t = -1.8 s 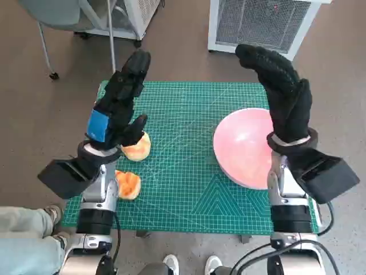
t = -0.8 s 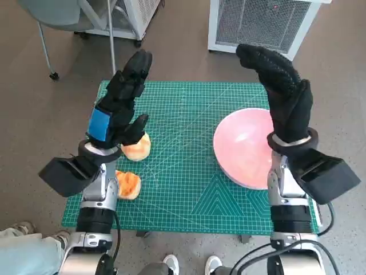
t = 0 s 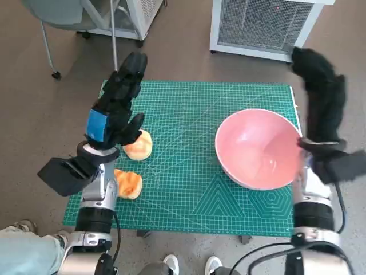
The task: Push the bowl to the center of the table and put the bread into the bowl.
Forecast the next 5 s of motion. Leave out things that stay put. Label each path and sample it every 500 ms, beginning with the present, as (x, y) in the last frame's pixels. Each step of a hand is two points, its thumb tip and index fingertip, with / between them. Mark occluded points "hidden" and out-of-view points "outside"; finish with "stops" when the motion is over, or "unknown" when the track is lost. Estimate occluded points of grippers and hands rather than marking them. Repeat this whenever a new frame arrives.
pink bowl: (259, 149) (259, 149) (255, 147) (248, 144) (234, 139) (218, 139) (210, 142) (205, 143) stops
hand on the left: (141, 115)/(143, 56) (142, 113)/(144, 56) (141, 113)/(142, 54) (139, 113)/(140, 52) (136, 113)/(135, 51) (133, 114)/(131, 53) (132, 114)/(130, 53) (132, 113)/(130, 54) (139, 109)/(139, 47) (144, 104)/(148, 34) (132, 118)/(143, 48)
hand on the right: (341, 77)/(296, 51) (358, 79)/(331, 65) (339, 95)/(314, 87) (317, 107)/(295, 103) (297, 108)/(274, 104) (285, 103)/(261, 100) (274, 100)/(250, 98) (274, 92)/(249, 89) (282, 79)/(242, 59) (283, 81)/(229, 48) (284, 85)/(227, 51)

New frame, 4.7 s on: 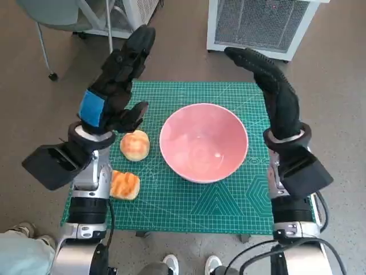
long ridged bread: (118, 183) (118, 183) (118, 183) (118, 183) (118, 183) (118, 183) (117, 185) (115, 195) stops
hand on the left: (145, 103)/(151, 29) (122, 128)/(137, 61) (100, 153)/(123, 92) (90, 178)/(121, 122) (89, 203)/(125, 151) (103, 206)/(134, 161) (115, 205)/(141, 175) (115, 195)/(135, 182) (110, 187)/(128, 175) (101, 197)/(126, 178) (92, 207)/(123, 180)
hand on the right: (283, 85)/(226, 51) (284, 86)/(227, 51) (285, 87)/(227, 52) (285, 88)/(228, 52) (284, 89)/(228, 52) (286, 88)/(229, 51) (289, 85)/(230, 51) (292, 83)/(233, 50) (292, 84)/(232, 50) (294, 84)/(233, 51) (296, 85)/(234, 51)

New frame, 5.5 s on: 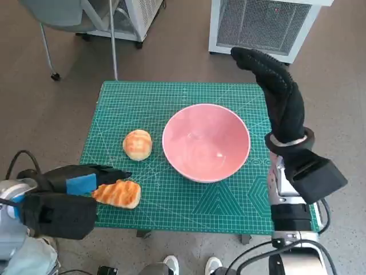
long ridged bread: (116, 194) (116, 194) (116, 194) (115, 193) (115, 183) (116, 167) (171, 103) (206, 112) (205, 128) (203, 144) (203, 149)
hand on the left: (97, 218)/(130, 174) (111, 214)/(141, 168) (116, 212)/(145, 175) (116, 209)/(141, 180) (116, 199)/(141, 172) (117, 184)/(145, 155) (173, 120)/(205, 82) (204, 128)/(235, 101) (198, 133)/(228, 100) (193, 137)/(221, 99) (155, 127)/(176, 82)
hand on the right: (295, 84)/(233, 51) (295, 84)/(234, 50) (297, 82)/(234, 50) (298, 82)/(235, 50) (299, 82)/(236, 50) (300, 82)/(236, 50) (300, 83)/(236, 50) (307, 87)/(240, 50) (310, 87)/(243, 50) (314, 88)/(246, 50) (315, 88)/(246, 50)

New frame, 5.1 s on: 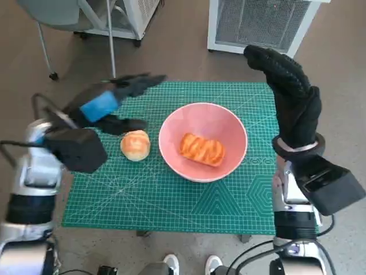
round bread bun: (137, 145) (137, 145) (137, 145) (136, 144) (136, 143) (134, 138) (132, 114) (157, 92) (190, 117) (198, 135) (198, 149)
hand on the left: (145, 124)/(165, 77) (127, 139)/(142, 90) (126, 151)/(146, 104) (132, 152)/(150, 114) (137, 153)/(153, 124) (137, 150)/(154, 128) (134, 130)/(154, 105) (162, 112)/(182, 80) (190, 134)/(214, 108) (194, 137)/(215, 101) (190, 125)/(202, 71)
hand on the right: (315, 88)/(246, 50) (312, 86)/(244, 49) (315, 84)/(245, 49) (317, 84)/(246, 48) (319, 84)/(247, 48) (321, 84)/(249, 47) (320, 83)/(248, 47) (316, 83)/(246, 49) (320, 84)/(247, 48) (322, 84)/(249, 47) (324, 83)/(250, 46)

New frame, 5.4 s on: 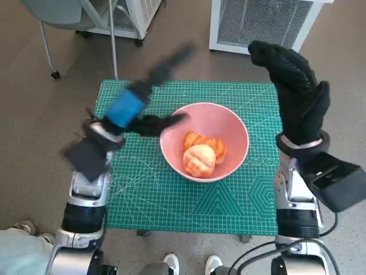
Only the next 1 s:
hand on the left: (186, 116)/(192, 47) (138, 89)/(138, 22) (140, 101)/(141, 24)
hand on the right: (325, 82)/(252, 45) (322, 72)/(248, 33) (314, 65)/(240, 27)

